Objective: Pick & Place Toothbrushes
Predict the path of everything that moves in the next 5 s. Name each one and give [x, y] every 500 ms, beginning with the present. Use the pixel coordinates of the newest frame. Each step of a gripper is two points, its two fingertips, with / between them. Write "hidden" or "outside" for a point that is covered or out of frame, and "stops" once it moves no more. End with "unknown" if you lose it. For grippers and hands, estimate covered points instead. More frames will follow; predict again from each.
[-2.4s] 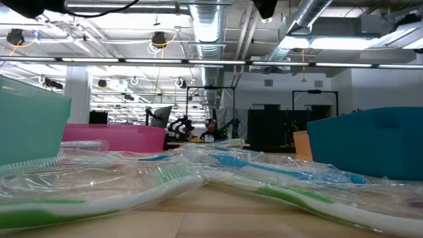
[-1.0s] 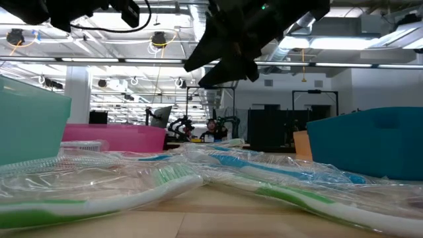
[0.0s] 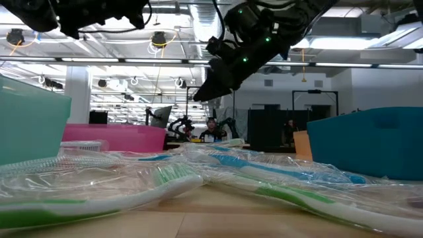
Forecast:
robot's right gripper: [192, 100]/[198, 100] [201, 131]/[204, 129] [194, 126]/[195, 128] [202, 132]/[209, 132] [217, 142]/[220, 141] [223, 145]/[224, 145] [217, 140]/[217, 140] [222, 141]/[222, 141] [217, 140]/[217, 140] [219, 158]/[219, 158] [220, 155]/[220, 155]

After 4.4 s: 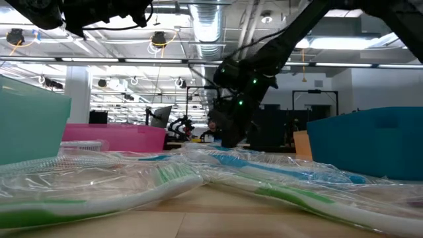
robot's right gripper: [221, 154]/[221, 154] [219, 156]/[219, 156] [215, 151]/[215, 151] [201, 136]/[201, 136] [207, 137]/[207, 137] [205, 140]/[205, 140] [201, 152]/[201, 152] [194, 151]/[194, 151] [185, 144]/[185, 144] [197, 141]/[197, 141] [227, 144]/[226, 143]

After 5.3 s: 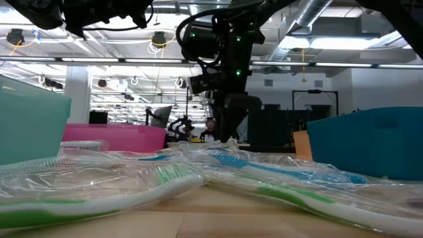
wrapped orange toothbrush: hidden hidden hidden hidden hidden hidden [215, 149] [216, 148] [217, 146] [220, 121] [252, 113]
wrapped teal toothbrush: [209, 149] [209, 149] [209, 149] [209, 149] [208, 150] [206, 150] [202, 148] [200, 147] [201, 147] [204, 129] [200, 151]
robot's right gripper: [222, 143]/[218, 139] [225, 148]/[219, 143] [219, 147]/[215, 143] [219, 148]/[213, 143] [219, 156]/[214, 150] [225, 169]/[220, 165] [226, 170]/[226, 169] [223, 163]/[222, 162] [220, 152]/[220, 151] [220, 122]/[220, 122] [251, 114]/[251, 114]

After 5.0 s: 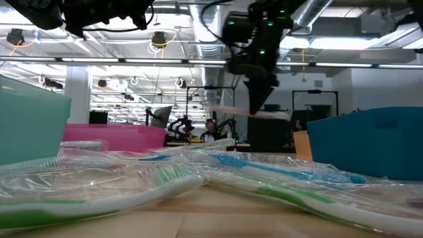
wrapped orange toothbrush: [252, 113] [313, 92] [337, 111] hidden hidden hidden hidden hidden hidden hidden hidden
robot's right gripper: [251, 114]/[251, 114] [310, 93]/[310, 93] [331, 120]/[332, 120] [356, 135]/[356, 135] [370, 134]/[375, 133] [350, 127]/[362, 123] [297, 76]/[306, 77] [260, 48]/[265, 51] [245, 47]/[250, 51] [228, 6]/[231, 16] [215, 55]/[221, 60]

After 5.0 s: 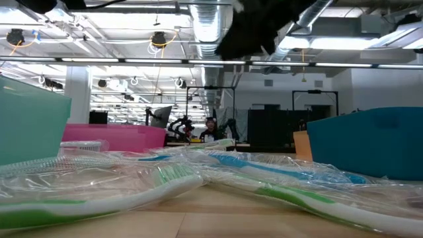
robot's right gripper: [215, 55]/[221, 60] [237, 98]/[242, 100] [216, 131]/[221, 131] [206, 159]/[212, 157] [208, 161]/[213, 160] [209, 168]/[215, 166] [193, 157]/[204, 155] [192, 152]/[203, 151] [191, 139]/[199, 138] [195, 149]/[204, 147] [208, 165]/[216, 161]

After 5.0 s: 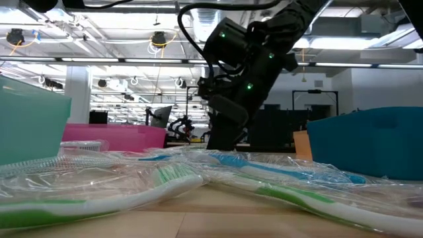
wrapped teal toothbrush: [200, 151] [200, 151] [200, 151] [195, 88] [229, 32] [234, 1] [201, 1] [193, 2] [187, 7] stops
robot's right gripper: [208, 165]/[216, 161] [211, 177]/[216, 174] [205, 165]/[205, 165] [194, 93]/[195, 93] [224, 24]/[225, 25] outside outside outside outside [178, 1]/[179, 2] outside/[178, 0]

